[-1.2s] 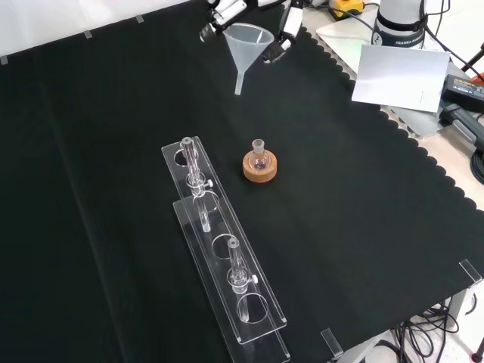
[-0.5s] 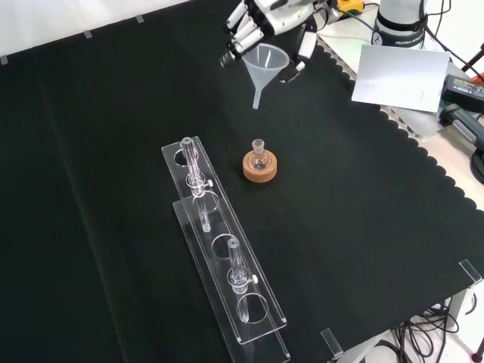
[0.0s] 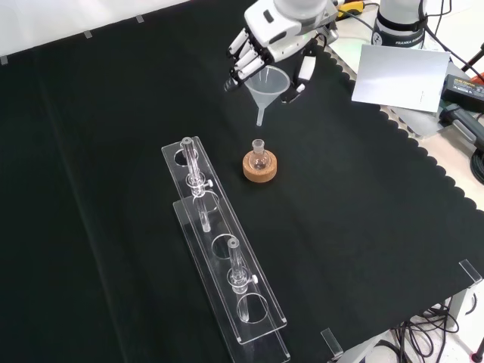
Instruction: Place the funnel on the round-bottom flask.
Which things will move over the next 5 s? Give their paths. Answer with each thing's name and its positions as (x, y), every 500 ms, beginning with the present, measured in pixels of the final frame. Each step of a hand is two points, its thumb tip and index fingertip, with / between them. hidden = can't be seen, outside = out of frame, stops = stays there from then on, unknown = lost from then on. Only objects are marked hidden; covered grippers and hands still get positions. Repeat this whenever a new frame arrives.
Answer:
translucent plastic funnel: (266, 88) (263, 99) (261, 107) (263, 107) (263, 110) (262, 114) (260, 118) (261, 126) stops
white robot hand: (284, 101)/(226, 89) (281, 111)/(224, 101) (279, 118)/(223, 109) (281, 119)/(225, 110) (281, 121)/(226, 113) (280, 125)/(224, 117) (278, 128)/(223, 121) (279, 136)/(225, 130) stops

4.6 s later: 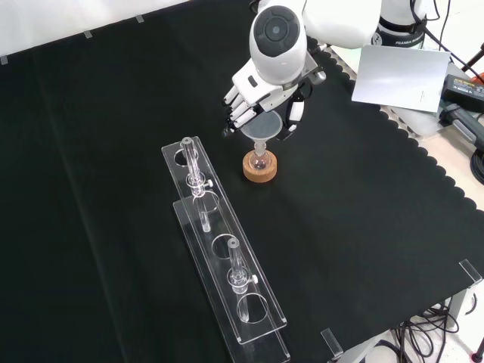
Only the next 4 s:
white robot hand: (280, 138)/(225, 135) (280, 138)/(225, 133) (280, 137)/(225, 132) (280, 136)/(224, 131) (279, 135)/(223, 133) (286, 135)/(222, 131) (288, 122)/(223, 113) (288, 104)/(223, 92) (289, 91)/(223, 76)

